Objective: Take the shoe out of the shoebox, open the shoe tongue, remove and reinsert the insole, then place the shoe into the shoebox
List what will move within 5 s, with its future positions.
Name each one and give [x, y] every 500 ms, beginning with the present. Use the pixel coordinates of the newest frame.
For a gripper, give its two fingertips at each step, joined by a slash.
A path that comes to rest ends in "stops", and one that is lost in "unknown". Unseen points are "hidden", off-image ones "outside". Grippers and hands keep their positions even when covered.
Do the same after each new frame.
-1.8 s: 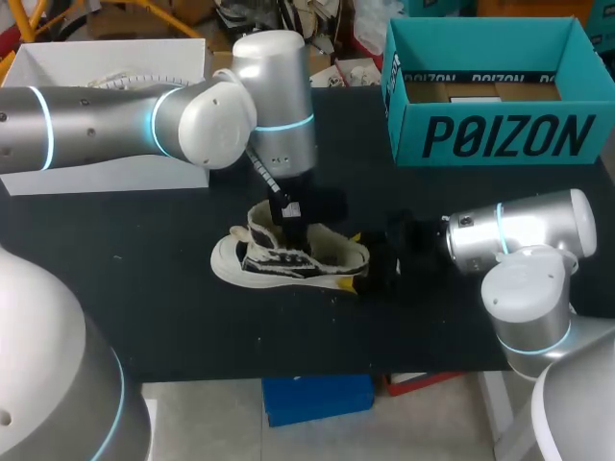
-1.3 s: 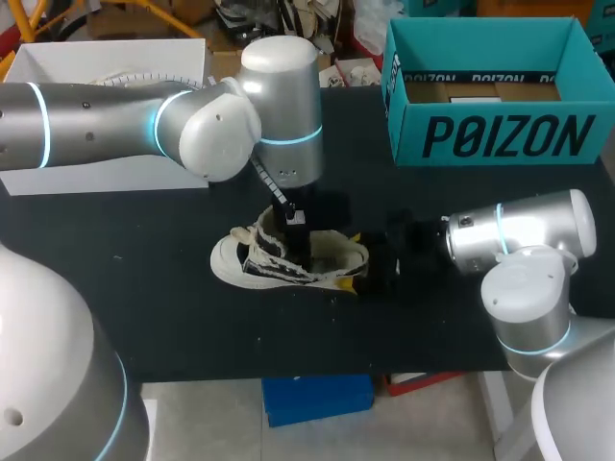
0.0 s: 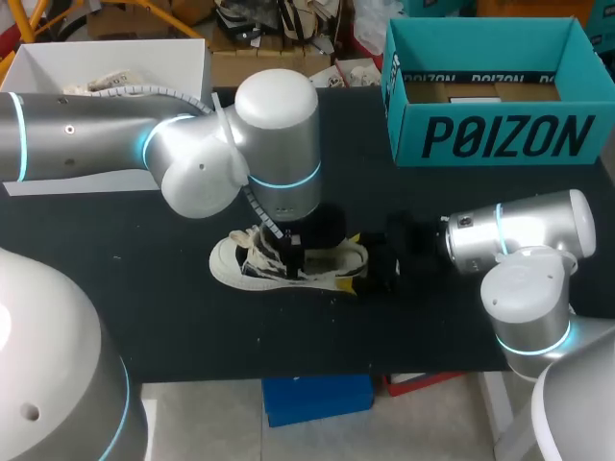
blue and white insole: [293, 263] [293, 263] [293, 263] [293, 262] [294, 261] [295, 259] [296, 257] [297, 255] [299, 253] [304, 252] [310, 252]
robot's left gripper: [298, 269]/[298, 285] [298, 265]/[299, 283] [297, 255]/[300, 274] [296, 252]/[300, 268] [299, 264]/[300, 265] [299, 265]/[299, 266] [300, 263]/[300, 264] [300, 257]/[301, 258] [303, 252]/[304, 253] [307, 257]/[307, 258] [321, 258]/[321, 259]

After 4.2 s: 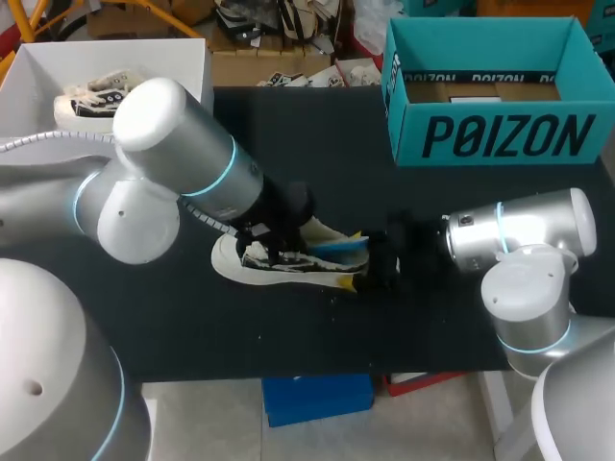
blue and white insole: [300, 252] [306, 252] [311, 252] [312, 254] [312, 255] [310, 253] [309, 252] [307, 250] [318, 228] [323, 200] [322, 179]
robot's left gripper: [305, 251]/[306, 252] [313, 259]/[313, 259] [322, 254]/[322, 260] [323, 242]/[325, 281] [344, 233]/[346, 277] [356, 243]/[357, 264] [357, 250]/[357, 255] [348, 249]/[348, 253] [354, 226]/[354, 230] [362, 173]/[361, 177] [351, 156]/[349, 159]

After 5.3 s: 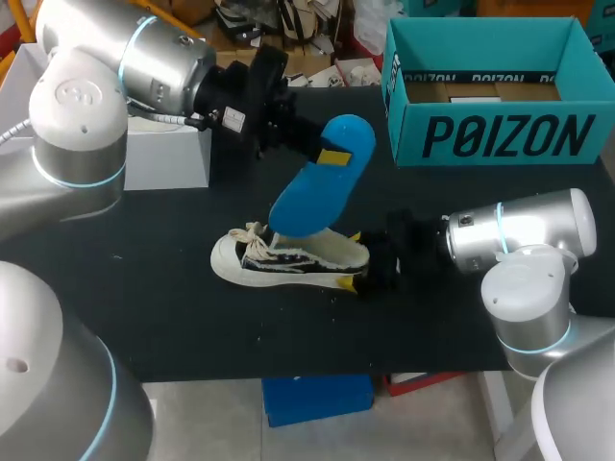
blue and white insole: [322, 178] [339, 137] [357, 94] [363, 82] [363, 82] [363, 82] [363, 82] [366, 85] stops
robot's left gripper: [351, 155]/[349, 159] [364, 104]/[363, 106] [368, 36]/[367, 37] [373, 18]/[372, 19] stops
robot's right gripper: [336, 282]/[342, 251] [336, 282]/[342, 251] [336, 282]/[342, 251] [336, 282]/[342, 251] [343, 276]/[349, 239] [359, 270]/[363, 233] [362, 265]/[364, 226] [352, 262]/[351, 223] [346, 262]/[346, 223] [339, 261]/[340, 222] [341, 261]/[344, 221]

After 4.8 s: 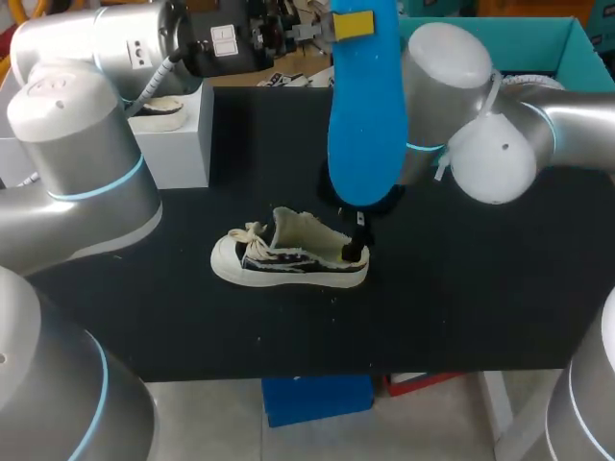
robot's right gripper: [340, 261]/[341, 221] [342, 261]/[346, 221] [341, 266]/[347, 226] [342, 271]/[346, 231] [342, 278]/[346, 240] [340, 283]/[344, 244] [354, 273]/[358, 236] [356, 257]/[357, 219] [332, 252]/[334, 213] [315, 249]/[316, 211] [306, 249]/[307, 224]

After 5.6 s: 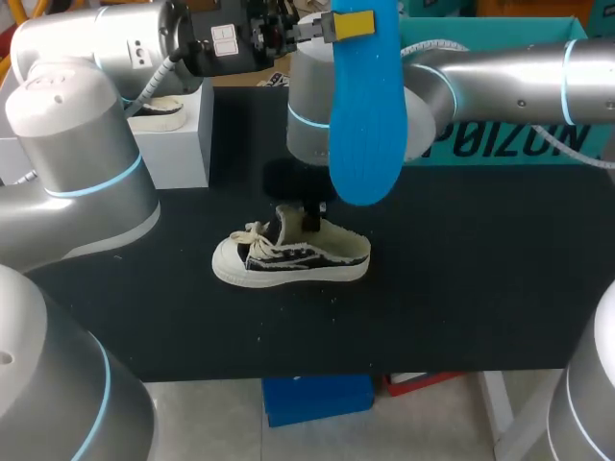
black and cream canvas sneaker: [291, 250] [301, 233] [328, 205] [325, 209] [323, 214] [320, 219] [321, 222] [321, 224] stops
robot's right gripper: [307, 236]/[307, 236] [316, 218]/[317, 217] [345, 192]/[345, 191] [344, 190]/[344, 190] [339, 202]/[339, 202] [335, 219]/[336, 219] [334, 230]/[344, 230] [322, 205]/[366, 216] [336, 185]/[380, 202] [341, 187]/[380, 209] [353, 169]/[380, 199]

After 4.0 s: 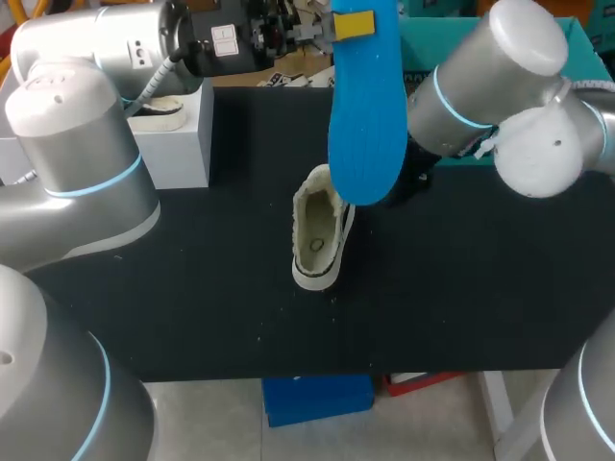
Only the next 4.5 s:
blue and white insole: [367, 85] [367, 85] [367, 85] [362, 96] [349, 122] [338, 129] [314, 164] [294, 203] [286, 226] [277, 248]
robot's left gripper: [373, 20]/[372, 20] [373, 20]/[372, 20] [373, 20]/[372, 20] [374, 19]/[373, 20] [364, 87]/[362, 93] [343, 112]/[342, 119] [325, 154]/[324, 162] [267, 262]/[266, 268] [266, 292]/[266, 297] [282, 280]/[282, 285]
robot's right gripper: [336, 185]/[380, 202] [341, 187]/[380, 209] [353, 169]/[380, 199] [366, 154]/[380, 186] [372, 157]/[376, 187] stops

